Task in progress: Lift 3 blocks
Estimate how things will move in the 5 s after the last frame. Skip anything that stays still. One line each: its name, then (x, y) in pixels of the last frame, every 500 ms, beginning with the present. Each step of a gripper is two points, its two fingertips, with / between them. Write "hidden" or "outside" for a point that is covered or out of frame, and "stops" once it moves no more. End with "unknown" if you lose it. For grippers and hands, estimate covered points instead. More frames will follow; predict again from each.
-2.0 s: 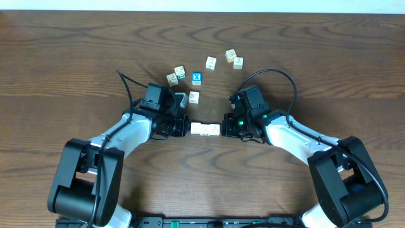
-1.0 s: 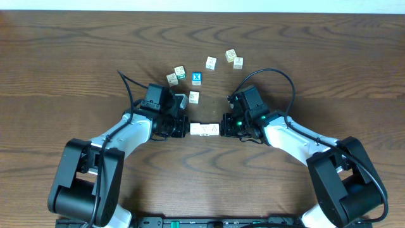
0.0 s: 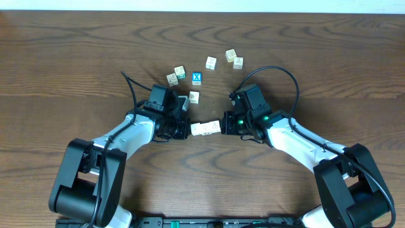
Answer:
robot's left gripper: (190, 131)/(191, 131) (191, 132)/(192, 132) (191, 133)/(191, 133) (191, 131)/(192, 131) (191, 131)/(192, 131) (192, 131)/(193, 131) (192, 131)/(193, 131) (192, 128)/(193, 128) (192, 127)/(193, 127) (192, 126)/(193, 126) (192, 123)/(193, 123)

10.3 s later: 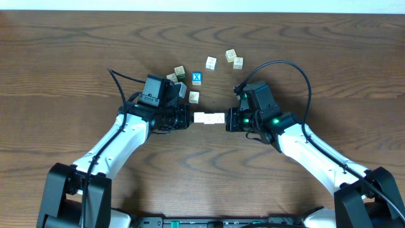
robot's right gripper: (223, 117)/(223, 117) (222, 113)/(222, 113) (220, 109)/(220, 109) (221, 111)/(221, 111) stops

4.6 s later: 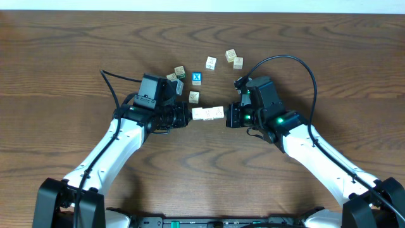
white picture block: (197, 113) (199, 113) (200, 113) (202, 112) (201, 112) (201, 114) (201, 117) (202, 119) (202, 122) stops
white letter block: (208, 114) (209, 114) (211, 114) (212, 113) (212, 114) (211, 115) (211, 117) (212, 121) stops
white letter A block: (218, 112) (220, 112) (221, 113) (223, 113) (222, 113) (222, 114) (221, 116) (222, 120) stops
robot's left gripper: (192, 116)/(192, 116) (193, 116)/(193, 116) (196, 114)/(197, 114) (195, 115)/(196, 114) (195, 115)/(196, 115) (195, 116)/(196, 115) (195, 120)/(196, 120) (196, 120)/(196, 120) (196, 125)/(197, 125) stops
robot's right gripper: (222, 111)/(222, 111) (223, 112)/(223, 112) (227, 112)/(227, 112) (226, 112)/(226, 112) (226, 112)/(226, 112) (226, 113)/(226, 113) (225, 114)/(225, 114) (225, 118)/(225, 118) stops

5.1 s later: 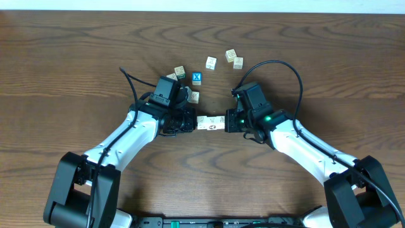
white picture block: (202, 123) (202, 123) (202, 123) (202, 123) (201, 124) (201, 126) (201, 127) (201, 127) (201, 131) stops
robot's left gripper: (196, 124)/(197, 124) (196, 124)/(197, 124) (196, 124)/(197, 124) (196, 124)/(197, 124) (196, 124)/(197, 124) (195, 127)/(196, 127) (195, 129)/(195, 129) (194, 129)/(195, 129) (197, 137)/(198, 137) stops

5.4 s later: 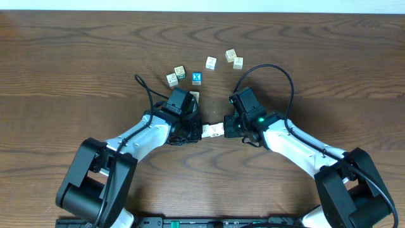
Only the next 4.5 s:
robot's left gripper: (199, 136)/(200, 136) (200, 136)/(200, 136) (201, 137)/(202, 137) (200, 141)/(201, 140) (196, 142)/(197, 141) (176, 118)/(177, 118) (120, 83)/(132, 81) (82, 110)/(110, 105) (83, 118)/(112, 112) (71, 108)/(101, 101)
robot's right gripper: (228, 125)/(228, 125) (229, 127)/(229, 127) (231, 129)/(231, 129) (234, 134)/(234, 134) (239, 135)/(239, 135) (241, 120)/(244, 120) (245, 67)/(269, 64) (247, 60)/(279, 57) (249, 72)/(280, 67) (249, 74)/(280, 69)

